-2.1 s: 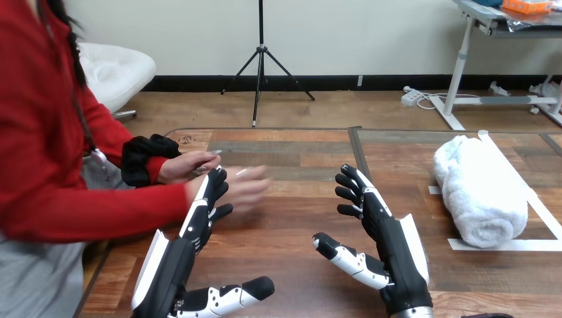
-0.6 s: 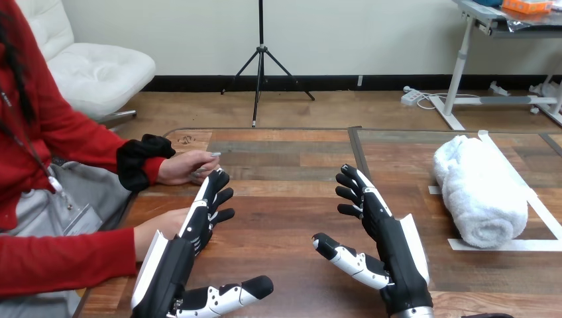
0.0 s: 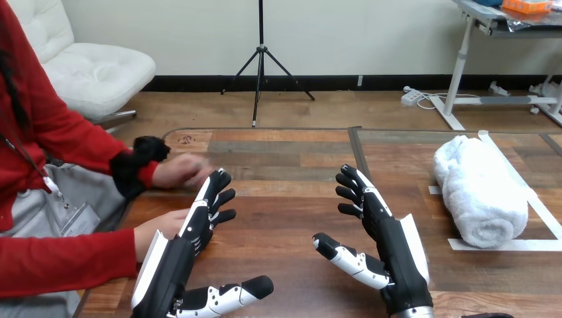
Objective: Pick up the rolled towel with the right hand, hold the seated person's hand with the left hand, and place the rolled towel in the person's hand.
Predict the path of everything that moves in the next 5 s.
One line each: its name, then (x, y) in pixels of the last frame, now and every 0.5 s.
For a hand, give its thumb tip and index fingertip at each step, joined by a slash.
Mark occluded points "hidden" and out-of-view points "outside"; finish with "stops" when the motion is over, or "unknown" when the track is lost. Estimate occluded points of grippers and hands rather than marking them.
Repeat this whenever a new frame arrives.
right robot hand: (315, 238)/(344, 166) (315, 238)/(344, 166) (316, 238)/(346, 165) (322, 233)/(354, 159) (337, 218)/(373, 146) (361, 181)/(408, 111) (385, 143)/(443, 76) (406, 119)/(477, 51) (428, 99)/(508, 34) (433, 101)/(508, 51) (439, 103)/(508, 67)
human hand (black scrunchie on wrist) on the left: (207, 159)/(212, 168) (118, 224)/(154, 209) (107, 219)/(137, 211) (108, 212)/(137, 206) (105, 206)/(129, 199) (127, 195)/(145, 189) (148, 184)/(161, 179) (143, 181)/(159, 177) (136, 178)/(153, 173) (127, 183)/(149, 180) (119, 188)/(145, 186)
human hand (with ring) on the right: (198, 211)/(214, 221) (198, 210)/(216, 223) (195, 208)/(213, 220) (193, 201)/(206, 211) (194, 194)/(206, 204) (188, 189)/(202, 196) (182, 184)/(198, 189) (173, 180)/(184, 178) (153, 175)/(169, 185) (150, 187)/(164, 187) (146, 199)/(159, 189)

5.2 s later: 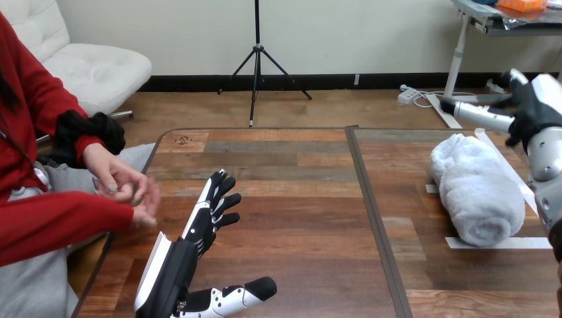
rolled white towel: (479, 190) (479, 190) (479, 190) (479, 190) (479, 190) (479, 190) (478, 189) (476, 189) (470, 187) (463, 185) (457, 189)
left robot hand: (275, 285)/(223, 170) (275, 285)/(225, 171) (276, 285)/(227, 172) (276, 290)/(228, 174) (276, 296)/(228, 176) (275, 300)/(226, 177) (276, 300)/(229, 174) (278, 298)/(233, 170) (281, 296)/(237, 166) (283, 295)/(239, 165) (279, 294)/(233, 163)
right robot hand: (441, 104)/(508, 74) (442, 124)/(502, 102) (443, 144)/(496, 130) (444, 149)/(499, 135) (445, 150)/(505, 133) (443, 156)/(505, 140) (437, 168)/(499, 150) (430, 180)/(492, 159) (426, 186)/(486, 160) (429, 189)/(479, 158) (432, 195)/(468, 163)
human hand (black scrunchie on wrist) on the left: (115, 190)/(143, 189) (137, 173)/(155, 176) (160, 156)/(166, 164) (190, 151)/(194, 161) (223, 149)/(225, 160) (231, 148)/(233, 159) (230, 150)/(232, 160) stops
human hand (with ring) on the right: (145, 204)/(157, 190) (170, 200)/(183, 198) (195, 196)/(209, 206) (205, 199)/(216, 213) (211, 203)/(219, 219) (211, 205)/(217, 222) (210, 205)/(215, 222) stops

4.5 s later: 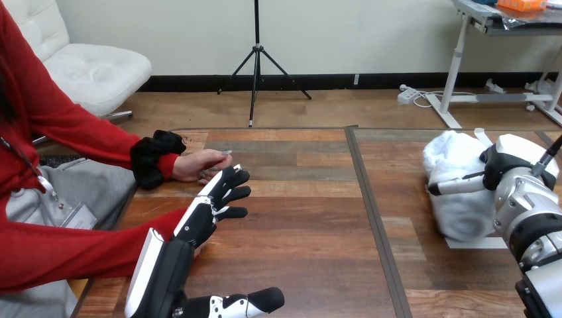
rolled white towel: (463, 185) (457, 189) (452, 191) (448, 191) (438, 190) (424, 188) (406, 183) (393, 175) (386, 174) (380, 174) (371, 178)
left robot hand: (283, 295)/(239, 165) (279, 294)/(233, 163) (276, 294)/(230, 162) (272, 293)/(226, 161) (268, 291)/(221, 159) (266, 289)/(219, 158) (267, 288)/(221, 157) (267, 287)/(221, 158) (265, 288)/(222, 159) stops
right robot hand: (429, 189)/(479, 158) (432, 195)/(468, 163) (429, 195)/(459, 163) (426, 192)/(455, 164) (419, 188)/(448, 163) (408, 185)/(436, 162) (392, 178)/(418, 157) (383, 172)/(408, 150) (378, 171)/(403, 151) (373, 171)/(399, 151) (367, 173)/(394, 154)

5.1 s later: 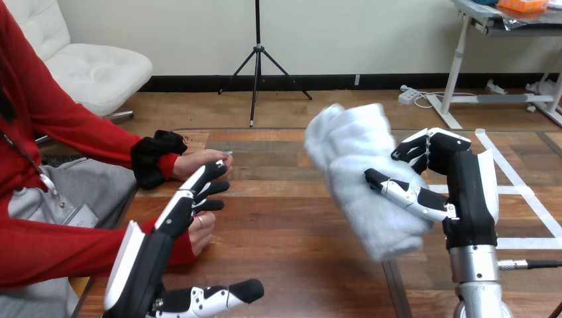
rolled white towel: (369, 181) (350, 242) (347, 243) (348, 243) (348, 243) (348, 243) (352, 239) (360, 233) (363, 229) (359, 226) (351, 220)
left robot hand: (262, 287)/(222, 162) (236, 285)/(194, 168) (220, 286)/(180, 172) (210, 280)/(169, 165) (208, 288)/(167, 172) (207, 296)/(165, 178) (205, 304)/(164, 189) (206, 310)/(165, 196) (209, 312)/(169, 196) (213, 310)/(173, 192) (221, 304)/(180, 182)
right robot hand: (365, 175)/(393, 156) (359, 179)/(386, 168) (353, 177)/(380, 167) (343, 179)/(371, 169) (340, 200)/(362, 174) (337, 220)/(354, 180) (339, 231)/(357, 177) (344, 245)/(367, 181) (344, 251)/(367, 186) (331, 246)/(354, 183) (319, 244)/(341, 178)

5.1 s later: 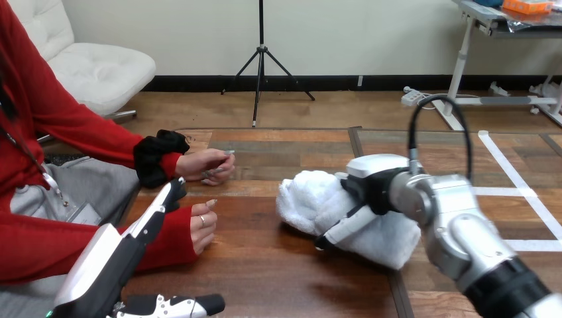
rolled white towel: (349, 219) (345, 219) (341, 219) (337, 220) (338, 220) (344, 208) (352, 206) (360, 207) (365, 210) (361, 218) (358, 222)
left robot hand: (223, 302)/(182, 179) (226, 301)/(183, 177) (228, 300)/(185, 175) (231, 300)/(186, 173) (229, 299)/(185, 173) (228, 299)/(184, 172) (226, 298)/(181, 170) (223, 296)/(179, 169) (221, 296)/(177, 170) (218, 296)/(176, 175) (198, 282)/(161, 174)
right robot hand: (317, 244)/(338, 177) (318, 242)/(335, 176) (320, 241)/(332, 175) (321, 239)/(329, 174) (319, 236)/(337, 172) (323, 221)/(351, 160) (330, 217)/(366, 159) (337, 215)/(380, 163) (343, 216)/(390, 168) (339, 224)/(387, 176) (336, 229)/(384, 178)

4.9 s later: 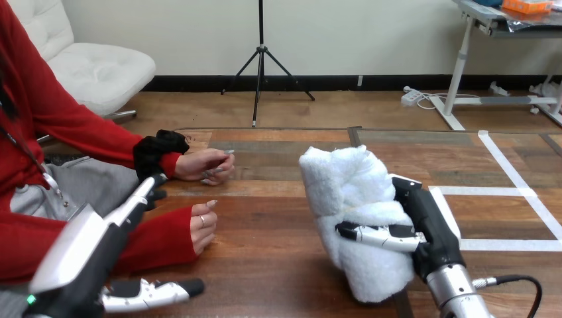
rolled white towel: (359, 221) (356, 227) (359, 225) (357, 221) (359, 221) (362, 219) (365, 214) (367, 208) (368, 204) (370, 202) (372, 201)
left robot hand: (203, 286)/(164, 177) (181, 270)/(147, 162) (158, 255)/(130, 148) (140, 243)/(119, 141) (142, 251)/(129, 158) (144, 260)/(138, 176) (148, 269)/(145, 190) (150, 273)/(152, 197) (152, 277)/(156, 203) (154, 284)/(160, 210) (158, 289)/(162, 215)
right robot hand: (336, 228)/(385, 177) (334, 235)/(383, 181) (337, 233)/(389, 177) (336, 233)/(390, 174) (339, 235)/(393, 174) (341, 233)/(397, 171) (344, 228)/(402, 165) (345, 224)/(404, 160) (346, 220)/(407, 156) (346, 219)/(409, 154) (349, 219)/(413, 153)

